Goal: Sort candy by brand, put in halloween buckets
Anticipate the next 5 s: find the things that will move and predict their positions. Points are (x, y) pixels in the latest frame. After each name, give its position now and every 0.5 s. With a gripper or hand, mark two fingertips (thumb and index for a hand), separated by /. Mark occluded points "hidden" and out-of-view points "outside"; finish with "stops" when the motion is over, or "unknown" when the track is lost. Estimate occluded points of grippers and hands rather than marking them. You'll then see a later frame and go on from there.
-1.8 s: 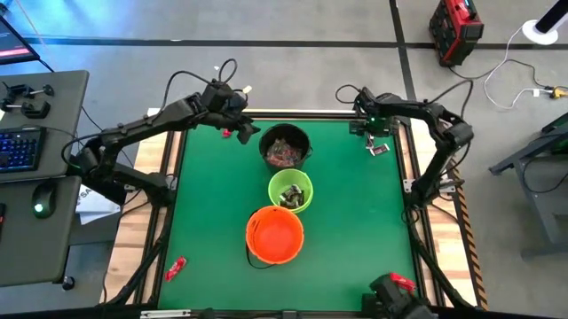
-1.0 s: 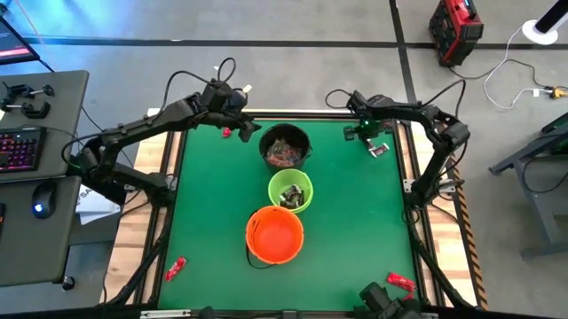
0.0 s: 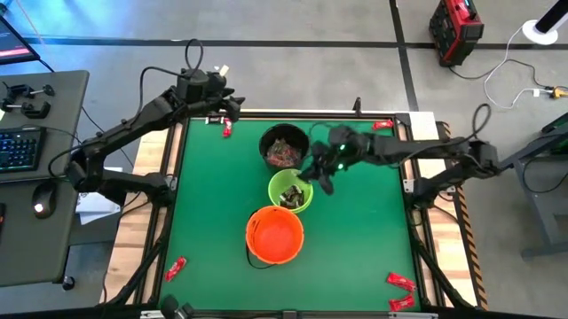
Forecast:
brown and silver chocolate bar: (300, 177) (286, 196) stops
brown and silver chocolate bar: (214, 121) (214, 121) (214, 121) (214, 121) (215, 126) (221, 148) (225, 155) (240, 154) (271, 174) (289, 193) (289, 194)
robot's left gripper: (235, 91)/(244, 98) (229, 90)/(239, 98) (210, 112)/(221, 115) (211, 117)/(222, 120) (210, 130)/(221, 131) (215, 144)/(225, 149) (218, 164)/(221, 166) (233, 148)/(233, 148) (275, 180)/(275, 180) (286, 187)/(287, 192) (263, 135)/(267, 144)
robot's right gripper: (300, 175)/(300, 175) (294, 191)/(295, 184) (299, 165)/(303, 153) (304, 163)/(308, 152) (305, 162)/(309, 150) (305, 162)/(309, 150) (305, 162)/(310, 149) (306, 160)/(310, 147) (320, 146)/(325, 133) (327, 149)/(331, 135) (359, 144)/(371, 140)

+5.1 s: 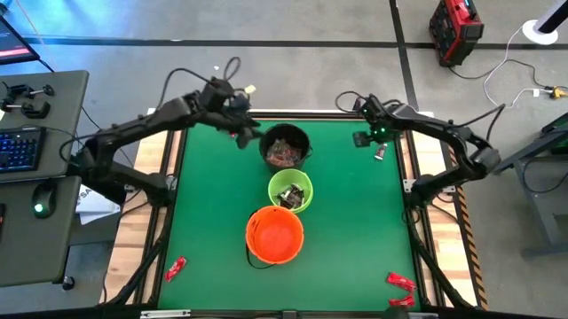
brown and silver chocolate bar: (381, 152) (380, 152) (378, 152) (363, 154) (340, 150) (302, 178) (287, 194) stops
robot's left gripper: (261, 128)/(265, 137) (252, 113)/(257, 121) (251, 115)/(256, 123) (250, 116)/(254, 125) (251, 120)/(255, 128) (269, 159)/(272, 167) (258, 172)/(262, 180) (222, 213)/(227, 222) (171, 264)/(179, 276) (175, 260)/(184, 270) (178, 259)/(185, 267)
robot's right gripper: (363, 143)/(377, 141) (373, 145)/(388, 148) (370, 152)/(382, 154) (362, 153)/(363, 153) (337, 141)/(337, 141) (302, 175)/(302, 175) (293, 186)/(294, 184) (288, 188)/(293, 175) stops

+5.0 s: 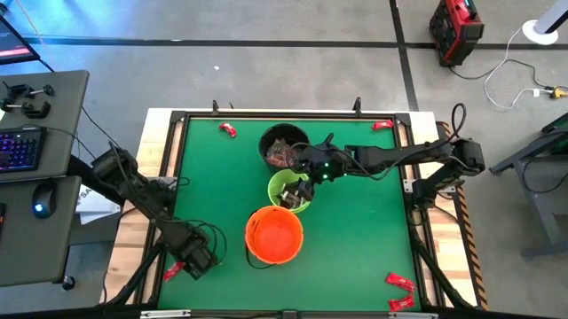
red wrapped candy bar: (174, 269) (201, 257) (255, 213) (269, 238) (271, 247) (271, 246) (271, 246) (271, 246) (271, 246) (272, 245) (269, 240)
red wrapped candy bar: (401, 282) (401, 282) (401, 282) (401, 282) (401, 282) (401, 282) (389, 275) (351, 255) (313, 235) (284, 235) (276, 251)
robot's left gripper: (178, 259)/(185, 267) (205, 254)/(205, 254) (259, 206)/(259, 206) (278, 229)/(278, 230) (265, 214)/(267, 227) (241, 193)/(247, 204) (244, 194)/(249, 206) (241, 191)/(245, 203) (227, 163)/(233, 173) stops
robot's right gripper: (288, 186)/(294, 173) (289, 186)/(294, 173) (299, 171)/(302, 158) (309, 181)/(313, 168) (318, 193)/(320, 180) (377, 280)/(381, 264) (390, 286)/(399, 271) (395, 265)/(396, 263) (316, 206)/(316, 205) (281, 226)/(282, 222) (298, 236)/(298, 218)

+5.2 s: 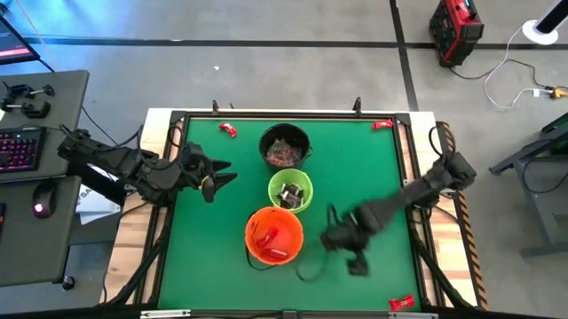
red wrapped candy bar: (401, 303) (401, 303) (402, 303) (398, 300) (366, 279) (303, 232) (286, 227) (281, 233) (278, 237) stops
robot's left gripper: (231, 165)/(237, 174) (231, 164)/(237, 175) (231, 164)/(237, 174) (231, 163)/(237, 174) (227, 155)/(234, 166) (227, 154)/(234, 165) (227, 154)/(234, 165) (230, 156)/(236, 168) (220, 129)/(229, 135) (225, 115)/(234, 123) (226, 123)/(230, 133)
robot's right gripper: (352, 265)/(351, 247) (403, 306)/(407, 290) (397, 307)/(404, 293) (405, 306)/(407, 302) (363, 275)/(364, 275) (301, 211)/(301, 211) (285, 233)/(285, 230) (281, 232)/(281, 216) (297, 183)/(303, 167) (297, 168)/(303, 152) (293, 151)/(298, 136)

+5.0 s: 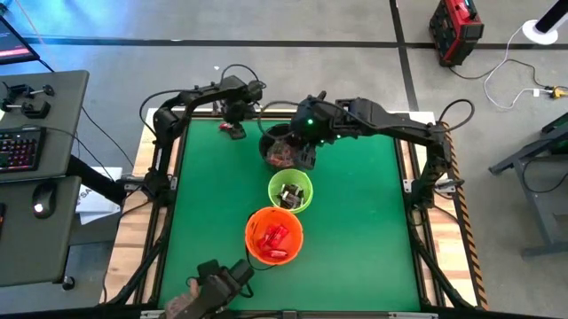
red wrapped candy bar: (228, 129) (230, 143) (233, 156) (235, 169) (261, 215) (273, 236) (275, 242) stops
robot's left gripper: (226, 123)/(230, 133) (226, 127)/(229, 135) (229, 124)/(231, 126) (239, 163)/(239, 165) (265, 211)/(265, 213) (271, 225)/(272, 236) (238, 170)/(243, 181) (229, 168)/(234, 175) (227, 155)/(235, 162) (227, 147)/(235, 152) (227, 148)/(235, 152)
robot's right gripper: (293, 151)/(298, 136) (288, 147)/(295, 133) (303, 154)/(309, 140) (320, 178)/(326, 164) (323, 196)/(326, 179) (323, 199)/(327, 182) (321, 149)/(334, 139) (352, 128)/(367, 129) (375, 116)/(386, 123) (377, 118)/(385, 127) (377, 121)/(383, 127)

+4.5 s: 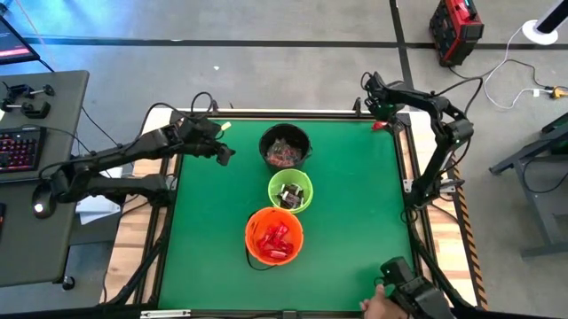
red wrapped candy bar: (382, 125) (382, 127) (374, 134) (341, 158) (307, 181) (281, 210) (283, 235) stops
hand on the right: (380, 285)/(399, 292) (378, 295)/(396, 300) (376, 303)/(394, 306) outside outside outside outside outside outside outside outside
robot's left gripper: (227, 147)/(235, 152) (227, 148)/(235, 152) (228, 149)/(236, 153) (228, 151)/(235, 157) (231, 157)/(236, 164) (244, 173)/(244, 179) (245, 172)/(244, 180) (225, 160)/(220, 171) (216, 163)/(210, 172) (218, 173)/(218, 173) (224, 182)/(224, 182)
robot's right gripper: (377, 118)/(385, 127) (377, 121)/(383, 127) (378, 128)/(379, 129) (367, 105)/(367, 106) (314, 127)/(314, 127) (284, 217)/(284, 216) (278, 231)/(280, 223) (281, 213)/(283, 198) (287, 199)/(291, 187) (291, 201)/(292, 199) (322, 207)/(322, 207)

